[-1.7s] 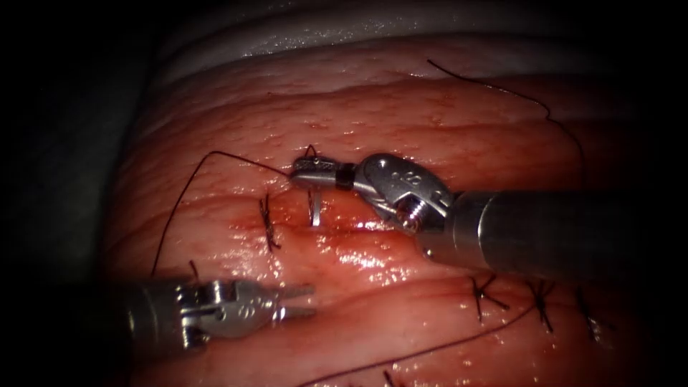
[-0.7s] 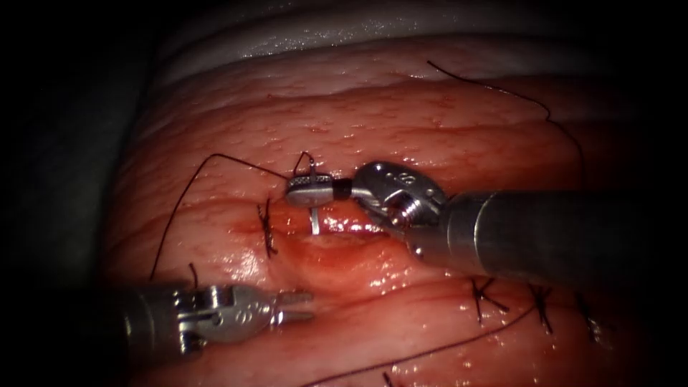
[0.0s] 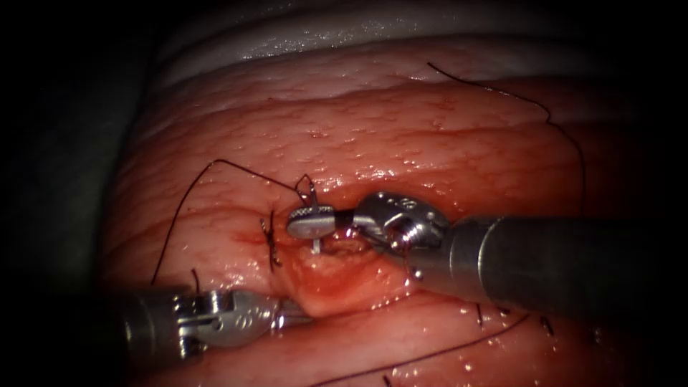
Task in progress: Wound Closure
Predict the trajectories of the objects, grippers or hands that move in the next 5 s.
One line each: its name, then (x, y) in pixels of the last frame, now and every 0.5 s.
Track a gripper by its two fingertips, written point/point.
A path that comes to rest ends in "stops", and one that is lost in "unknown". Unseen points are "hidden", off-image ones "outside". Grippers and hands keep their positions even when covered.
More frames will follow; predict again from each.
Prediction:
curved suture needle: (316, 245) (316, 253) (316, 261) (315, 271) (318, 267) (324, 240) (329, 219) (330, 220) (328, 227) (306, 264) (268, 301)
left gripper: (310, 304)/(313, 319) (309, 308)/(312, 322) (308, 310)/(311, 324) (306, 309)/(309, 323) (306, 298)/(309, 317) (310, 272)/(314, 303) (323, 249)/(325, 293) (331, 251)/(331, 279) (333, 252)/(330, 268) (299, 258)/(293, 275) (239, 300)/(229, 322)
right gripper: (290, 214)/(287, 228) (290, 223)/(286, 236) (289, 234)/(287, 246) (288, 254)/(290, 264) (302, 249)/(306, 257) (337, 205)/(343, 215) (368, 170)/(374, 183) (365, 186)/(371, 200) (363, 199)/(368, 215) (357, 199)/(364, 223) (337, 210)/(342, 247)

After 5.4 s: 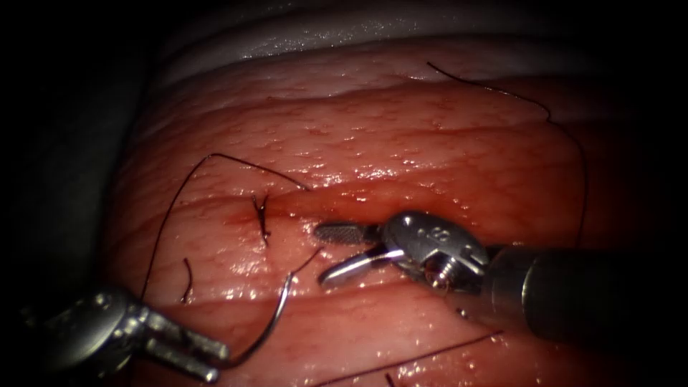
curved suture needle: (270, 326) (250, 311) (230, 296) (244, 298) (249, 298) (231, 334) (191, 314) (146, 279) (147, 239) (130, 252) (84, 209)
black suture thread: (349, 249) (347, 249) (344, 248) (344, 248) (344, 248) (346, 256) (342, 254) (337, 248) (335, 252) (327, 265) (321, 245)
left gripper: (229, 353)/(216, 376) (237, 362)/(231, 379) (245, 372)/(245, 383) (258, 376)/(258, 386) (255, 372)/(254, 382) outside outside (154, 346)/(156, 368) (154, 293)/(158, 316) (140, 307)/(144, 330) (97, 257)/(101, 279)
right gripper: (314, 230)/(319, 282) (313, 224)/(313, 277) (313, 217)/(307, 272) (309, 215)/(307, 258) (301, 241)/(300, 249) (280, 333)/(278, 345) (290, 293)/(286, 329) (307, 220)/(303, 284) (306, 261)/(303, 271) outside (303, 252)/(303, 316)

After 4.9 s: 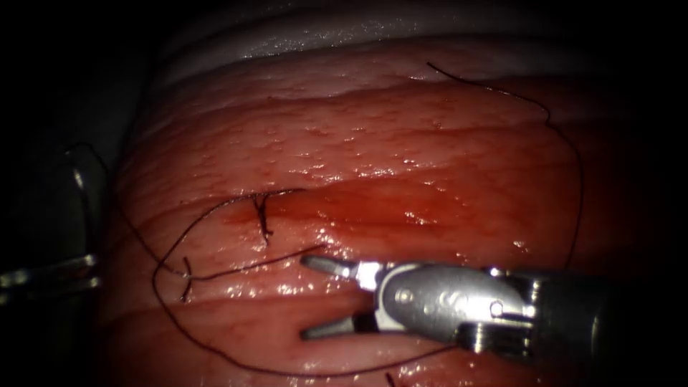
curved suture needle: (84, 212) (84, 200) (92, 197) (74, 197) (58, 190) (57, 183) (58, 180) (59, 177) stops
black suture thread: (320, 247) (322, 237) (307, 255) (293, 248) (287, 231) (283, 234) (277, 245) (272, 256) (272, 256) (271, 258) (270, 263)
left gripper: (96, 259)/(100, 282) (100, 248)/(104, 270) (107, 242)/(111, 263) (84, 235)/(88, 256) (67, 219)/(72, 240) (67, 210)/(72, 230) (69, 208)/(75, 228) (71, 205)/(77, 225) stops
right gripper: (301, 259)/(301, 334) (310, 221)/(309, 241) (279, 349)/(278, 354) (304, 279)/(306, 360) (310, 226)/(308, 297) outside outside outside (319, 253)/(324, 328) (303, 250)/(302, 302) (292, 363)/(291, 378)

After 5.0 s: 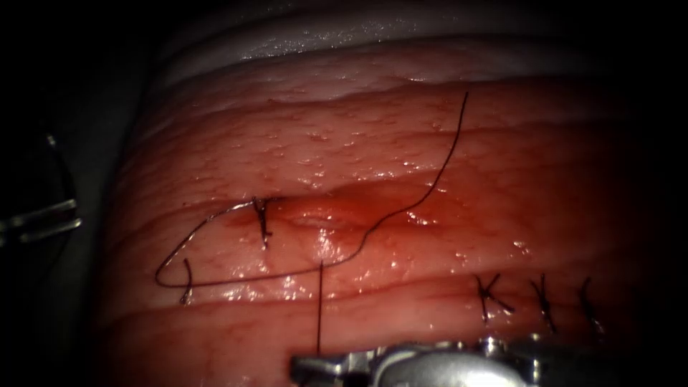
black suture thread: (270, 263) (267, 280) (265, 279) (265, 280) (265, 283) (234, 290) (224, 289) (221, 288) (221, 289) (225, 285) (232, 274)
right gripper: (292, 363)/(291, 378) outside (278, 301)/(284, 351) (307, 246)/(310, 296) (313, 282)/(312, 292) outside outside (307, 275)/(312, 339) (318, 227)/(319, 270) (315, 299)/(315, 307) (303, 386)/(303, 386)

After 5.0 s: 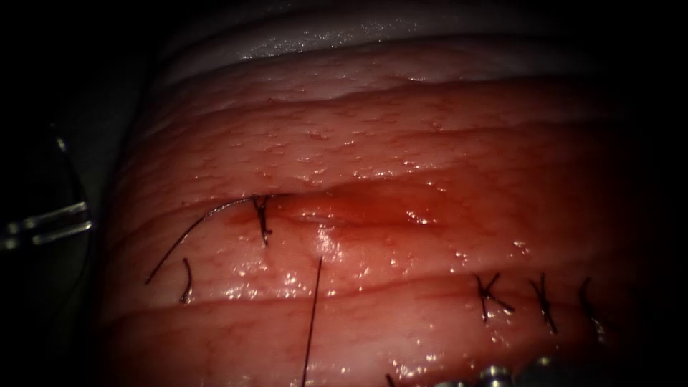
curved suture needle: (74, 177) (74, 178) (73, 180) (78, 177) (80, 177) (80, 177) (78, 177) (77, 177) (80, 176) (84, 175) (91, 169)
black suture thread: (232, 274) (237, 271) (242, 268) (243, 268) (245, 268) (246, 268) (246, 268) (244, 269) (256, 263) (271, 256) (284, 250)
left gripper: (86, 205)/(91, 225) (86, 206)/(91, 226) (85, 207)/(90, 227) (91, 205)/(97, 225) (93, 205)/(100, 224) (93, 206)/(100, 226) (92, 206)/(97, 226) (91, 206)/(97, 226) (96, 207)/(101, 227) (101, 209)/(106, 228) (110, 205)/(115, 225)
right gripper: (303, 386)/(303, 386) outside (367, 307)/(375, 378) (359, 153)/(367, 224) (312, 110)/(321, 170) (239, 141)/(252, 182) (211, 170)/(226, 210) (203, 192)/(216, 230) (223, 167)/(230, 196) (248, 130)/(250, 148) (274, 95)/(270, 111)

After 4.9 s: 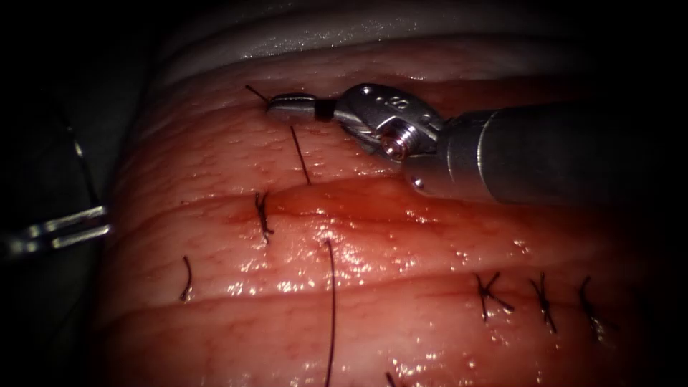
curved suture needle: (87, 174) (106, 151) (158, 129) (218, 107) (265, 90) (260, 95) stops
black suture thread: (283, 250) (287, 250) (282, 247) (274, 243) (267, 238) (262, 232) (262, 232) (262, 232) (262, 232) (256, 228) (249, 224)
left gripper: (105, 210)/(110, 229) (130, 187)/(135, 207) (181, 147)/(186, 175) (239, 103)/(244, 141) (270, 70)/(278, 123) (195, 81)/(219, 169) (220, 215)/(232, 304) (351, 327)/(333, 386) (384, 357)/(382, 371) (374, 294)/(372, 309) (364, 231)/(363, 246)
right gripper: (269, 101)/(267, 111) (294, 73)/(282, 112) (335, 78)/(323, 125) (381, 92)/(371, 142) (415, 104)/(408, 158) (407, 114)/(401, 168) (407, 118)/(401, 172) (412, 128)/(405, 183) (413, 142)/(406, 197) (368, 148)/(364, 210) (323, 154)/(321, 223)

